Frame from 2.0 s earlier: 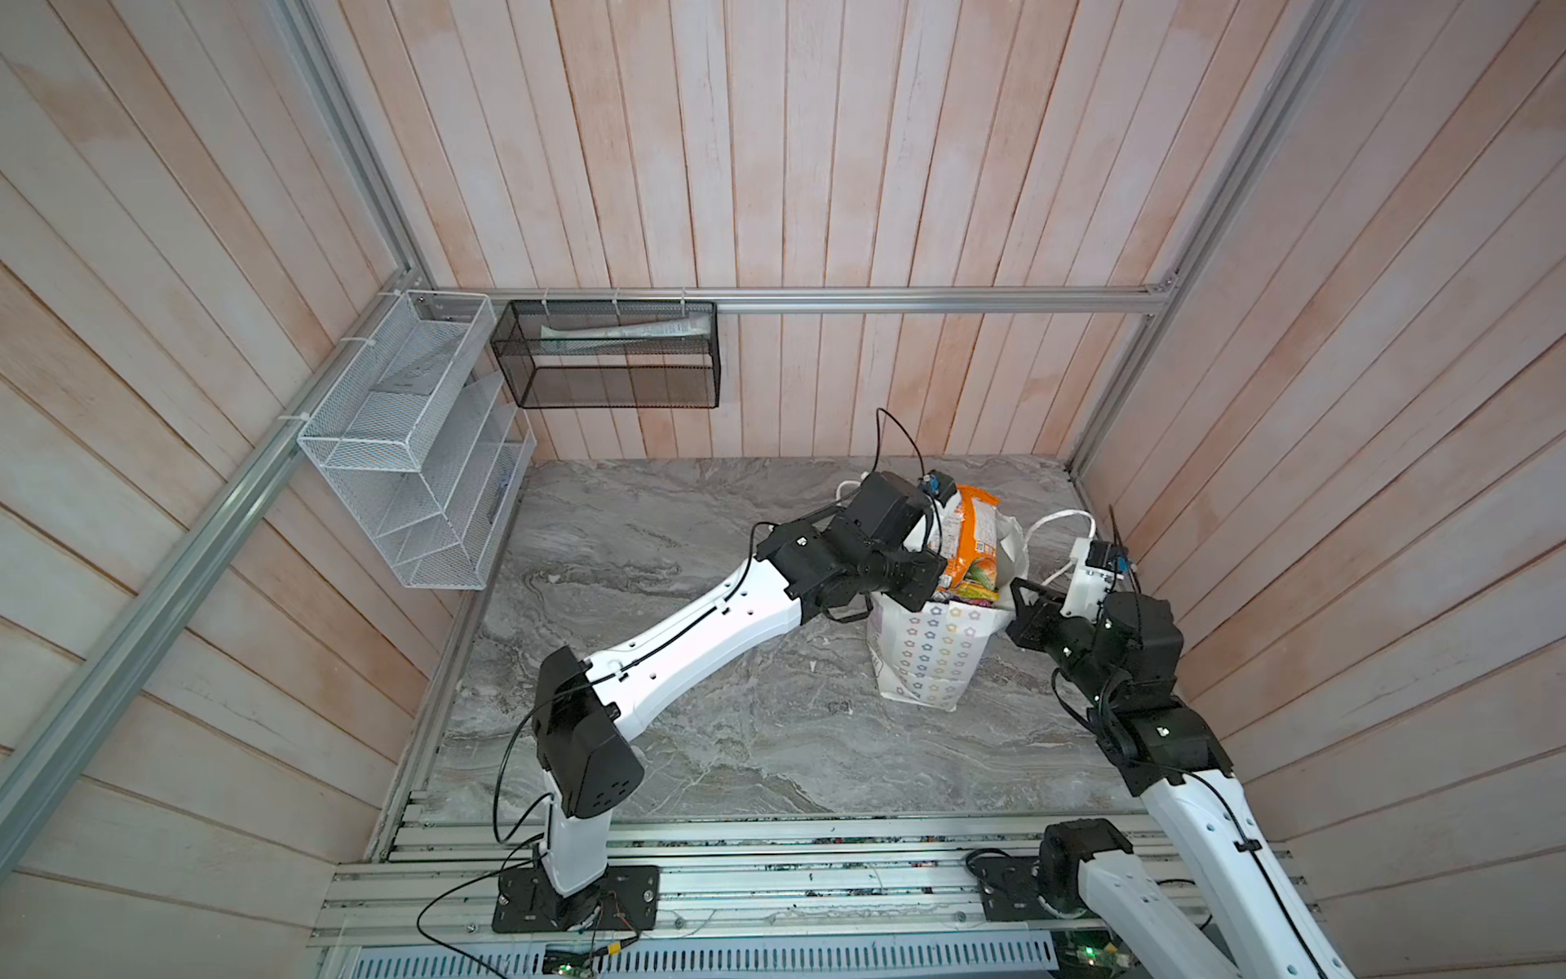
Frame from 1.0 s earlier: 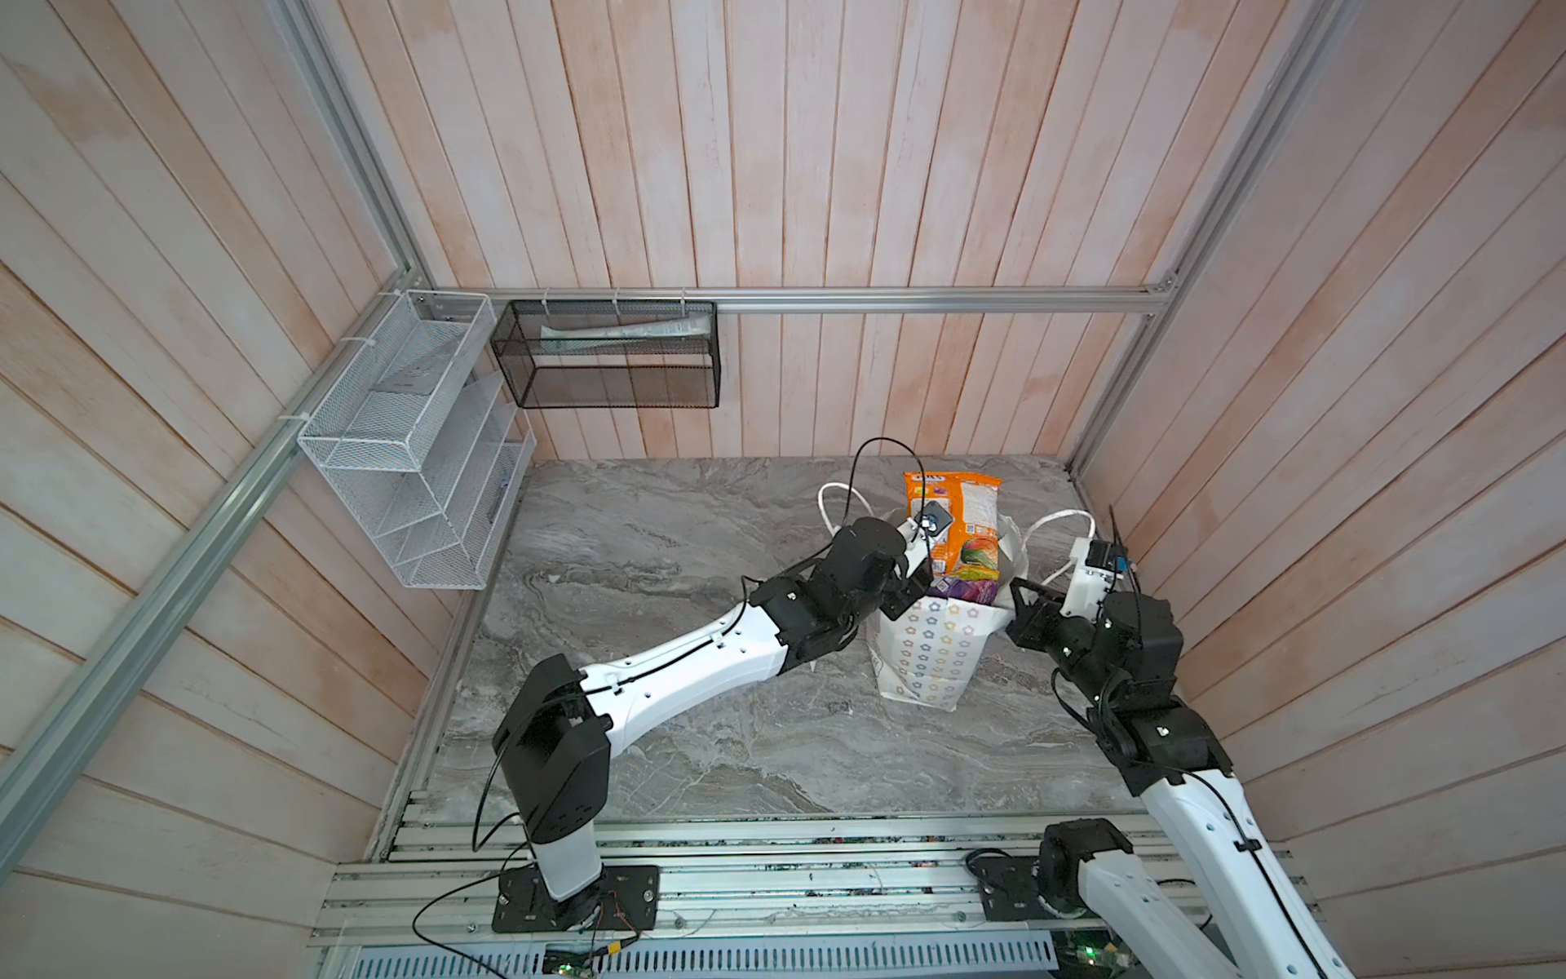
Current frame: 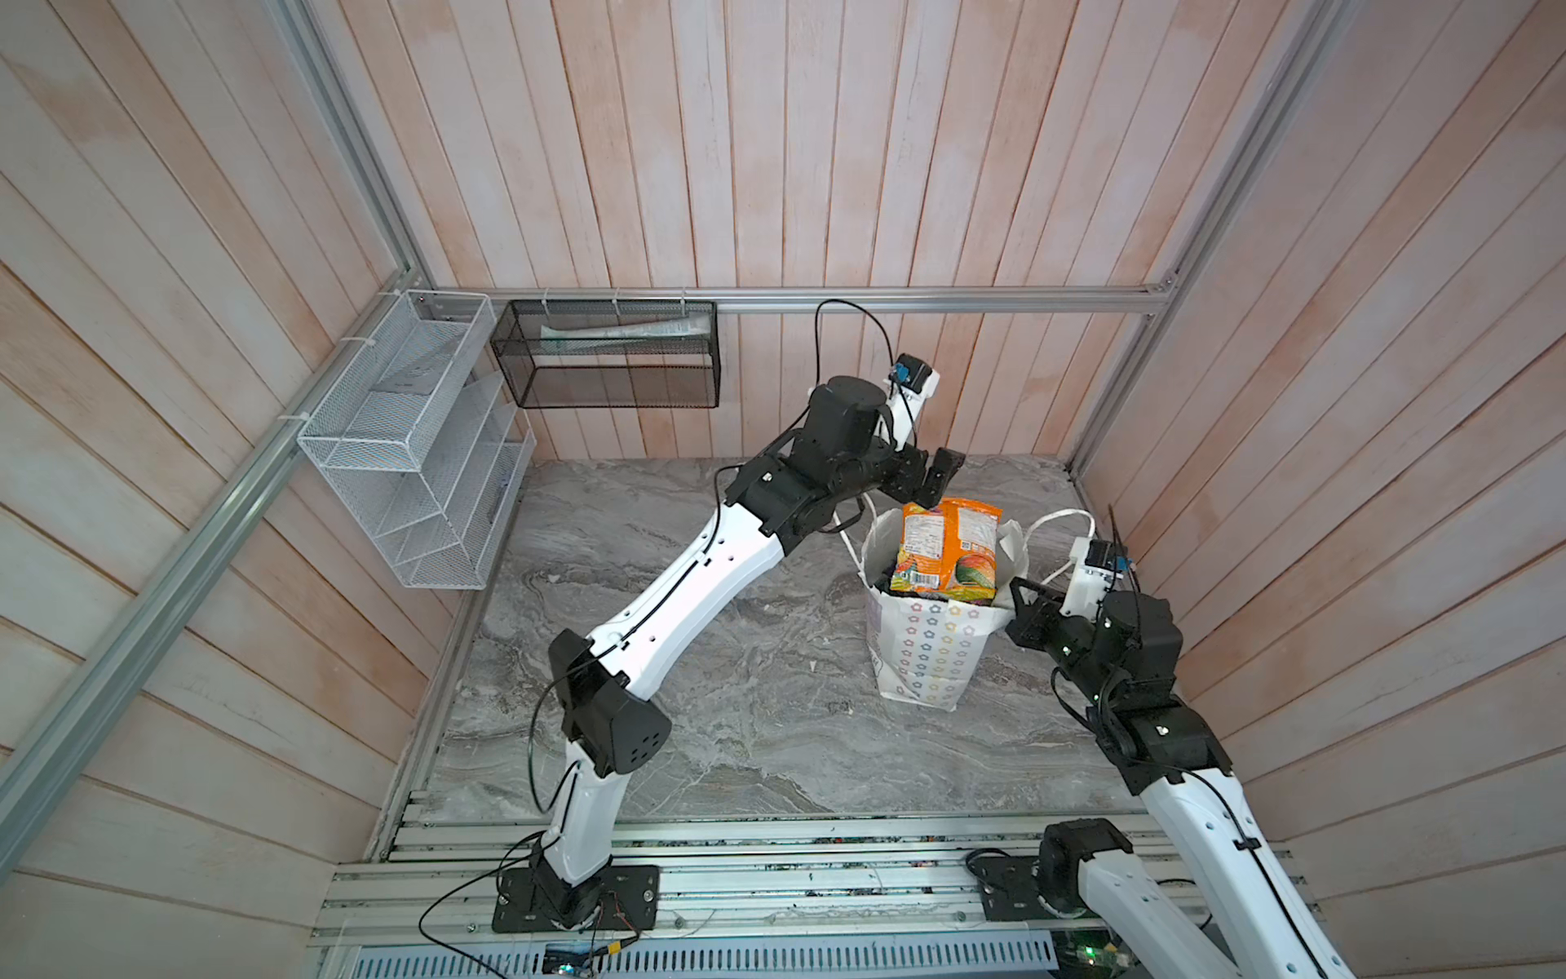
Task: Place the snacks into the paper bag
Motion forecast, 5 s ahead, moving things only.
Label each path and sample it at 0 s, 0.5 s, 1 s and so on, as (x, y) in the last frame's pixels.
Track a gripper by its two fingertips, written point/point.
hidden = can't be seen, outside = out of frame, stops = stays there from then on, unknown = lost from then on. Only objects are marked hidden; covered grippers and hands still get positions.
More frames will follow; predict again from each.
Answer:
orange snack packet: (947, 553) (949, 557) (953, 560) (957, 563) (962, 558) (957, 551) (934, 537) (920, 555) stops
purple snack packet: hidden hidden hidden hidden (927, 612) (954, 636) (922, 618) (906, 613) (893, 614) stops
robot's left gripper: (901, 429)/(963, 461) (907, 492)/(962, 521) (897, 508)/(954, 533) (920, 526)/(952, 540) (945, 521)/(946, 522) (944, 520)/(945, 520) (919, 509)/(931, 517) (883, 465)/(937, 504) (877, 450)/(936, 480) (758, 485)/(825, 502) (760, 520)/(802, 523)
robot's right gripper: (1015, 581)/(1016, 581) (1014, 580)/(1015, 580) (1014, 580)/(1015, 580) (1014, 580)/(1015, 580) (1015, 581)/(1016, 581) (1010, 587)/(1011, 587) (1004, 587)/(1005, 587) (999, 572)/(1000, 572) (997, 534)/(1034, 547) (1016, 518)/(1052, 531) (1023, 512)/(1048, 521)

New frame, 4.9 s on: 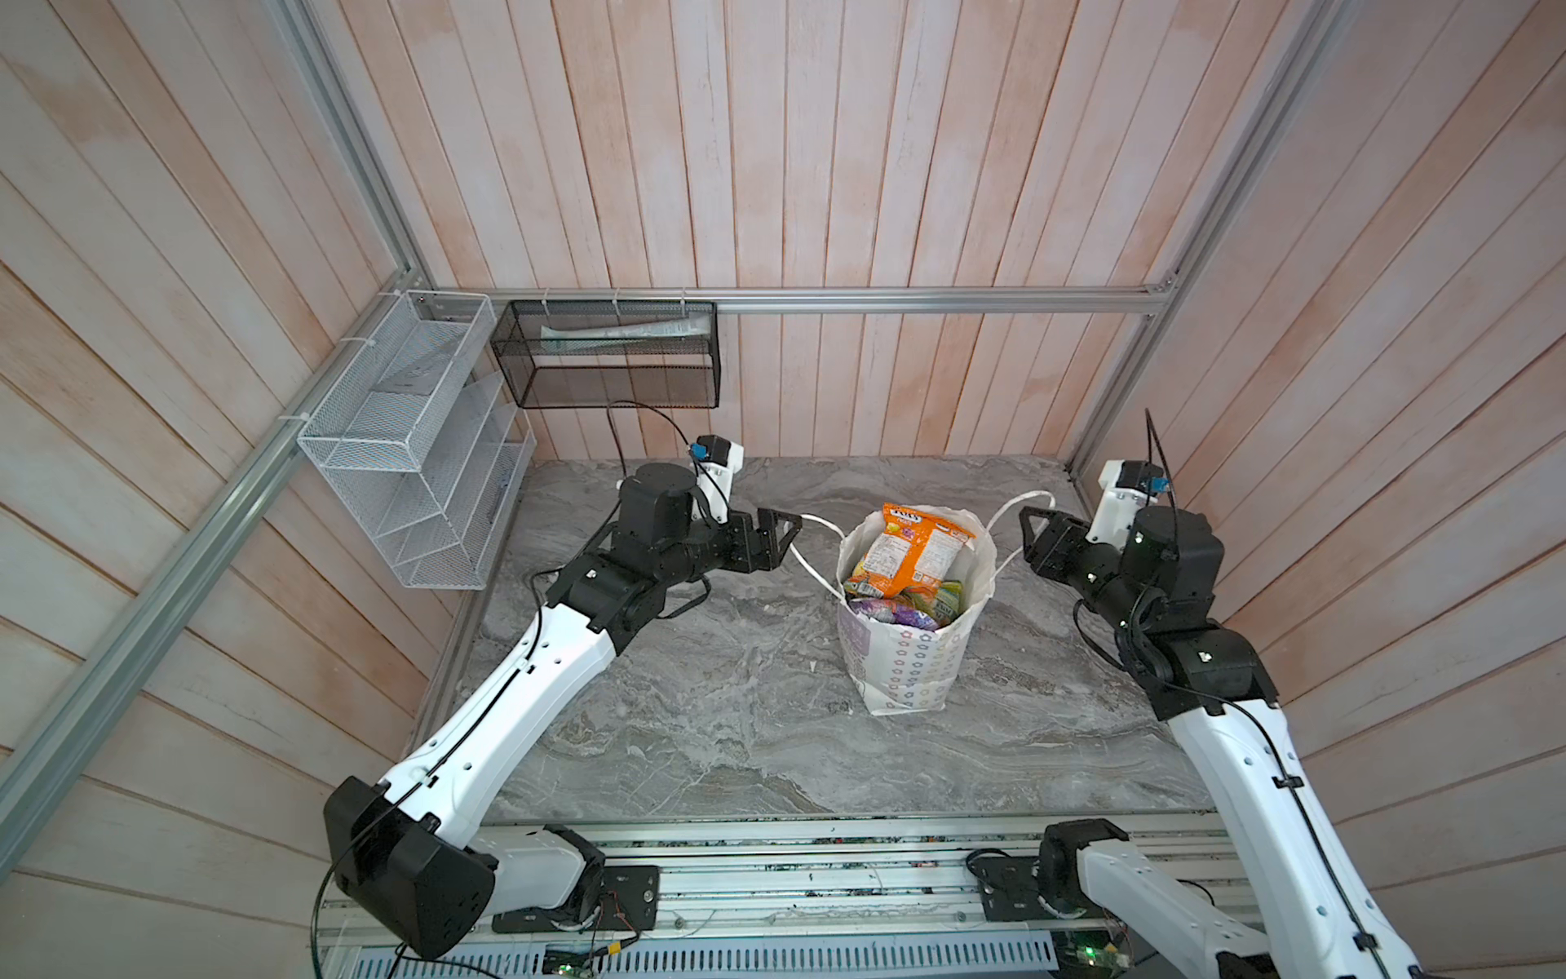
orange snack packet: (910, 556) (910, 556) (883, 504) (866, 514) (849, 510) (815, 532) (828, 537) (821, 539) stops
white patterned paper bag: (910, 612) (910, 612) (881, 560) (861, 568) (839, 560) (810, 573) (820, 576) (810, 577) stops
purple snack packet: (893, 614) (893, 614) (854, 556) (833, 560) (810, 554) (783, 574) (800, 571) (789, 574) stops
robot's left gripper: (752, 519)/(800, 523) (798, 515)/(799, 515) (822, 439)/(823, 439) (793, 478)/(794, 477) (786, 434)/(786, 434) (756, 455)/(757, 455) (748, 460)/(749, 460) (738, 464)/(739, 463) (695, 448)/(742, 436) (661, 446)/(712, 435) (559, 575)/(620, 546)
robot's right gripper: (1023, 511)/(1050, 521) (1020, 504)/(1020, 505) (975, 458)/(976, 459) (935, 495)/(936, 495) (924, 439)/(925, 439) (899, 471)/(900, 472) (888, 471)/(888, 471) (875, 477)/(876, 477) (887, 456)/(934, 473) (964, 456)/(1015, 479) (1070, 561)/(1121, 598)

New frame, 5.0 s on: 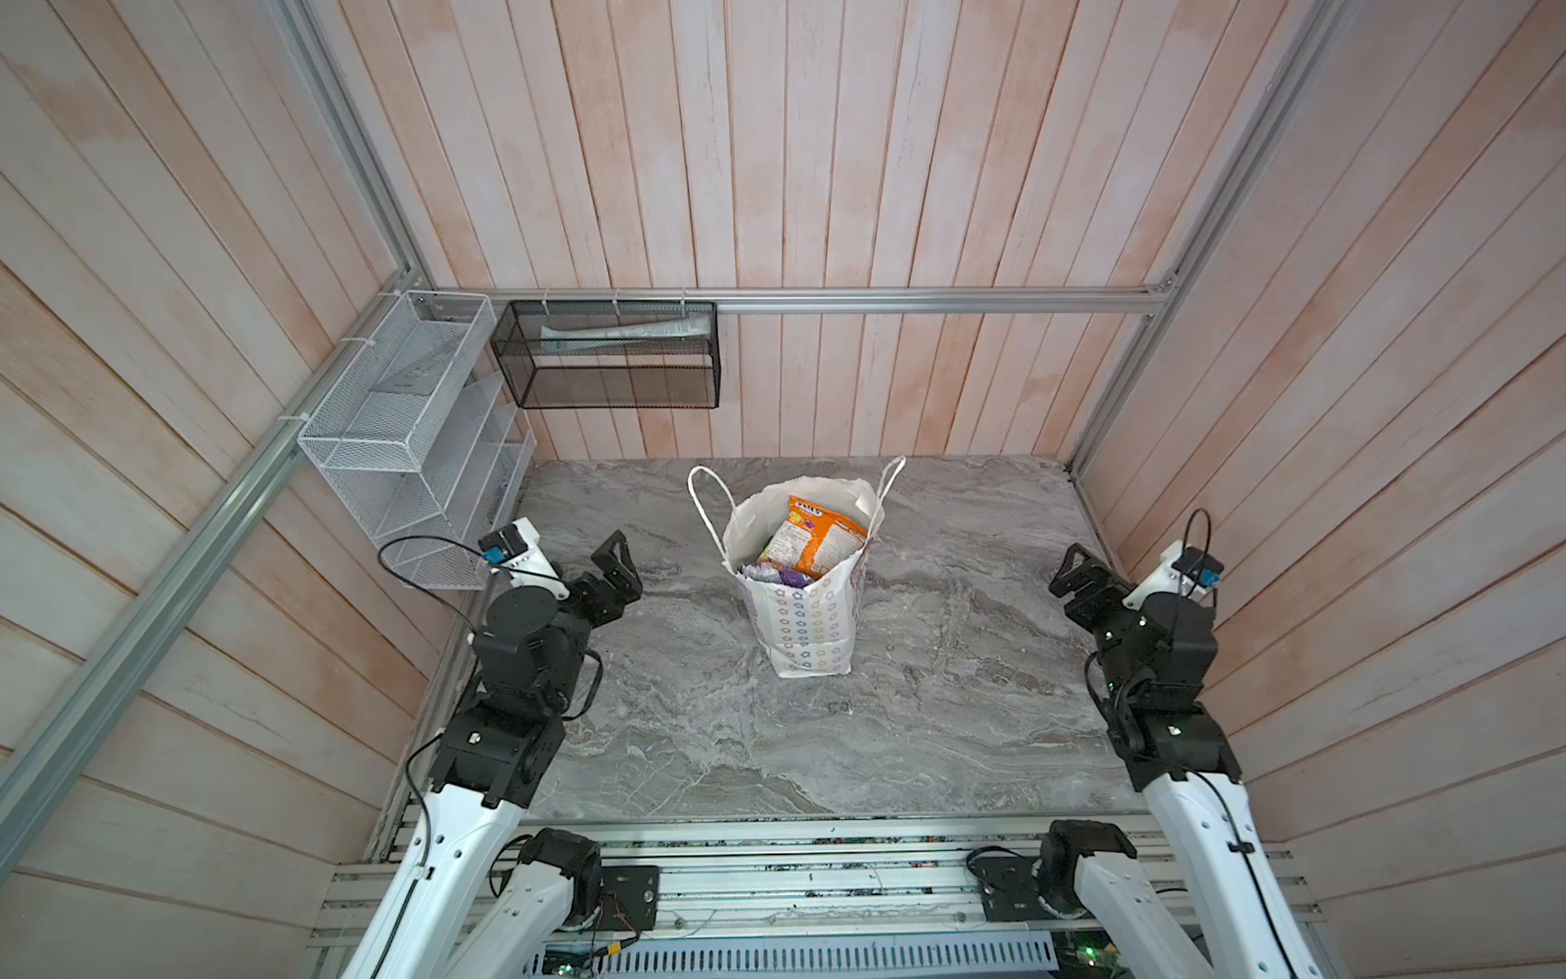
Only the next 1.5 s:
robot's left gripper: (561, 564)/(622, 536) (533, 648)/(592, 614) (539, 620)/(600, 598) (556, 600)/(617, 587)
robot's right gripper: (1074, 547)/(1126, 584) (1046, 615)/(1103, 643) (1018, 607)/(1077, 623) (1001, 586)/(1061, 593)

